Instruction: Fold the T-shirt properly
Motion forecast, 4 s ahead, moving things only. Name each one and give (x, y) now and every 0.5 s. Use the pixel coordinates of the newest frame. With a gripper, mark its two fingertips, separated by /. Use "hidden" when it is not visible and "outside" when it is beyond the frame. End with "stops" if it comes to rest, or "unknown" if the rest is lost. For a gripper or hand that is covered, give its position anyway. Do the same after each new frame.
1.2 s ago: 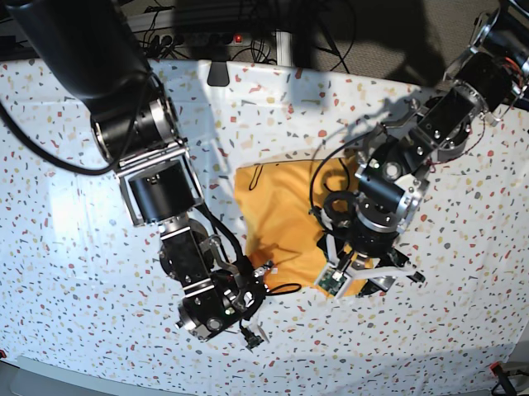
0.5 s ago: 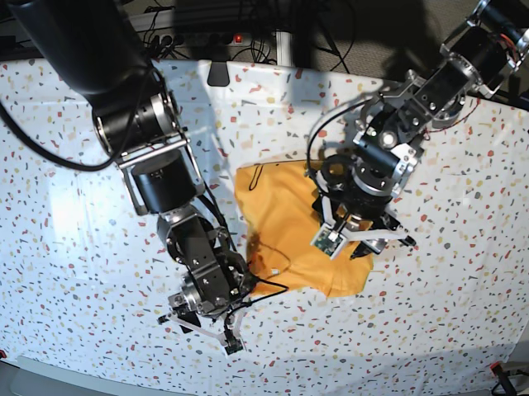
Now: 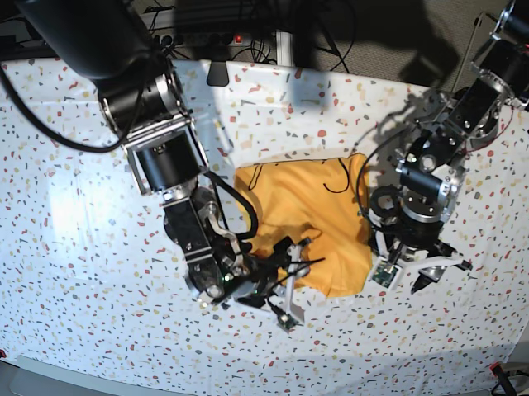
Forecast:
yellow T-shirt: (305, 224) (303, 220) (297, 213) stops
robot's left gripper: (411, 289)/(389, 276) (439, 277)/(418, 266) (431, 287)/(408, 275) (439, 290)/(414, 279) (509, 254)/(486, 252) (515, 137)/(491, 129) (466, 6)/outside outside outside
robot's right gripper: (320, 273)/(299, 291) (303, 195)/(286, 215) (316, 236)/(297, 258) (254, 334)/(226, 347) (160, 272)/(136, 284) (106, 135)/(80, 148) outside/(124, 1) outside outside

